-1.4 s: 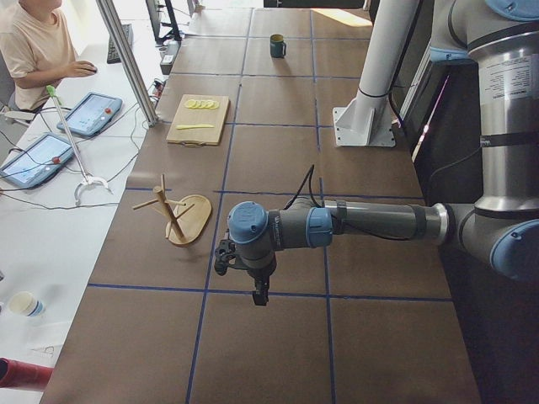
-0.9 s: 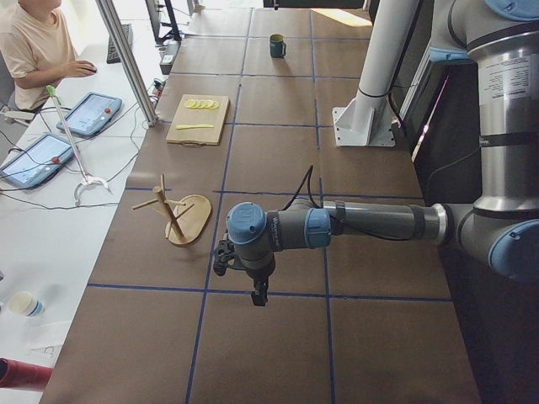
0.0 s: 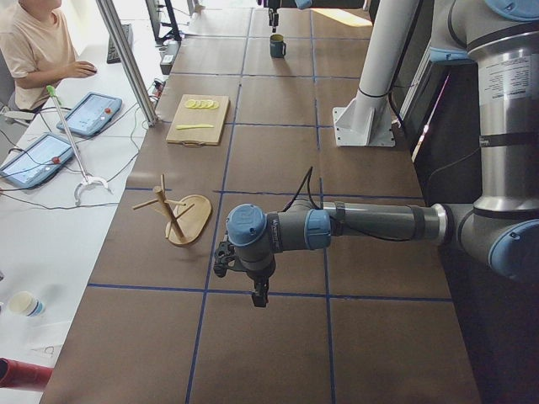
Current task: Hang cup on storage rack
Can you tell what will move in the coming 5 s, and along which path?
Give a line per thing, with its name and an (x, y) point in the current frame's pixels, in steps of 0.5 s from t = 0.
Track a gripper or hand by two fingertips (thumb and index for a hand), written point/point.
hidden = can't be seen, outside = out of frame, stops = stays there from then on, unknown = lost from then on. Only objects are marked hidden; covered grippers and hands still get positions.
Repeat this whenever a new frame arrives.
dark teal cup: (277, 46) (277, 46) (277, 46) (277, 47) (273, 50) (273, 69) (274, 93) (275, 108) (276, 113) stops
robot's right gripper: (275, 34)/(271, 28) (277, 40)/(274, 33) (279, 44)/(276, 37) (277, 43)/(277, 43) (272, 45)/(272, 45) (269, 66)/(269, 66) (271, 92)/(271, 91) (279, 105)/(279, 105) (279, 108)/(279, 108) (277, 111)/(279, 104) (272, 90)/(275, 80)

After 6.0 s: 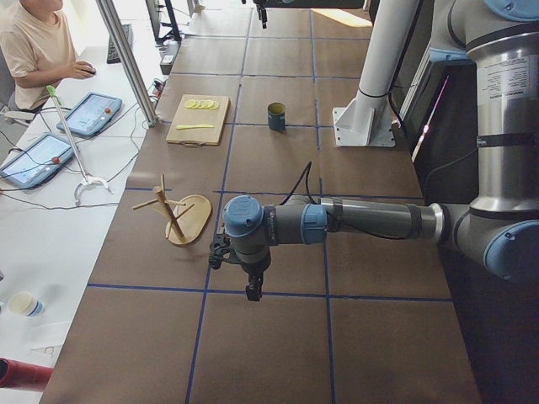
dark teal cup: (276, 116) (276, 116) (276, 116) (276, 116) (276, 116) (276, 116) (276, 116) (276, 115) (276, 115) (275, 111) (265, 105)
robot's left gripper: (258, 295)/(264, 265) (239, 283)/(248, 254) (224, 259)/(238, 233) (227, 207)/(248, 192) (243, 171)/(263, 160) (263, 143)/(281, 136) (278, 131)/(294, 124) (280, 125)/(295, 119) (280, 124)/(291, 119) (283, 122)/(286, 121) (279, 110)/(282, 107)
robot's right gripper: (266, 30)/(262, 22) (283, 13)/(280, 6) (290, 9)/(288, 2) stops

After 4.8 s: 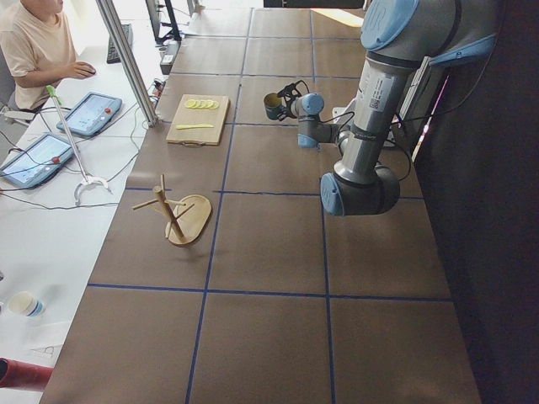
dark teal cup: (274, 106) (248, 104) (221, 102) (195, 100) (182, 120) (170, 143) (168, 155) (167, 166) (169, 174) (170, 180) (168, 181)
robot's left gripper: (282, 115)/(285, 112) (269, 100)/(271, 96) (248, 86)/(247, 81) (209, 87)/(206, 83) (183, 118)/(179, 115) (178, 136)/(175, 134) (178, 148)/(175, 146) (178, 157)/(174, 155) (180, 167)/(176, 166) (180, 173)/(177, 172) (190, 179)/(177, 174)

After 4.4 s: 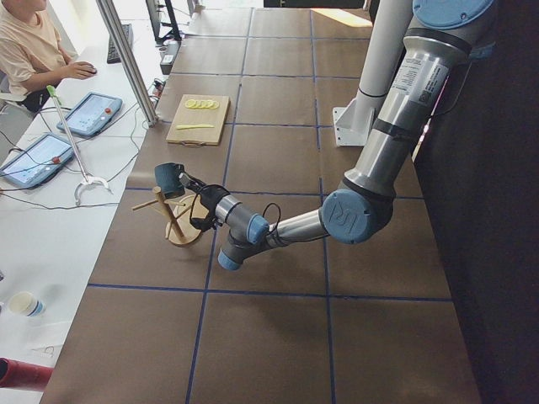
robot's left gripper: (180, 172)/(177, 171) (187, 177)/(175, 173) (198, 181)/(185, 174) (221, 175)/(214, 161) (239, 180)/(240, 158) (229, 202)/(241, 177) (205, 235)/(224, 214) (190, 276)/(213, 260) (181, 329)/(209, 320) (201, 379)/(230, 365) (246, 371)/(258, 338)

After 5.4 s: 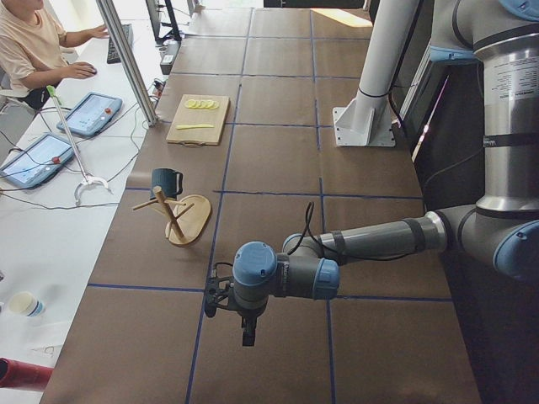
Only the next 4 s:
human hand on the left: (88, 66)/(96, 69) (86, 64)/(94, 67) (84, 63)/(92, 65) (81, 61)/(90, 63) (80, 60)/(88, 63) (79, 60)/(88, 64) (80, 61)/(88, 65) (80, 62)/(88, 66) (73, 58)/(80, 65)
human hand on the right: (107, 35)/(109, 29) (86, 42)/(87, 39) (65, 48)/(64, 50) (50, 54)/(49, 59) (64, 60)/(71, 62) (72, 64)/(83, 63) (72, 64)/(83, 63) (72, 64)/(84, 62) (67, 61)/(74, 64)
robot's left gripper: (248, 339)/(250, 306) (253, 309)/(253, 278) (261, 296)/(262, 266) (261, 292)/(265, 262) (268, 300)/(276, 271) (273, 303)/(281, 273) stops

